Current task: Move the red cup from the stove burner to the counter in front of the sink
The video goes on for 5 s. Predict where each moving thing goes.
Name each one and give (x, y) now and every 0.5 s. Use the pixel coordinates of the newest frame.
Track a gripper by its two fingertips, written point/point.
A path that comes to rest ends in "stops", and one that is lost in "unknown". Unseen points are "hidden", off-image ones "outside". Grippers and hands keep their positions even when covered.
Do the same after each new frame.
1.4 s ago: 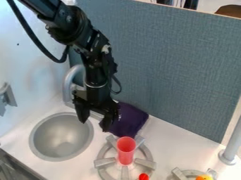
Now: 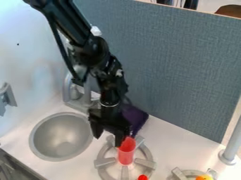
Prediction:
red plastic cup: (126, 151) (126, 151) (124, 151) (116, 151) (104, 152) (92, 153) (82, 155) (74, 159) (66, 162) (63, 163) (63, 163)
black robot gripper: (97, 138)/(117, 147) (102, 142)/(120, 150) (107, 146)/(118, 151) (103, 149)/(108, 151) (92, 150)/(97, 152) (81, 151)/(85, 153) (71, 149)/(77, 152) (63, 143)/(73, 146) (55, 136)/(70, 141) (70, 137)/(88, 144) (101, 141)/(122, 153)

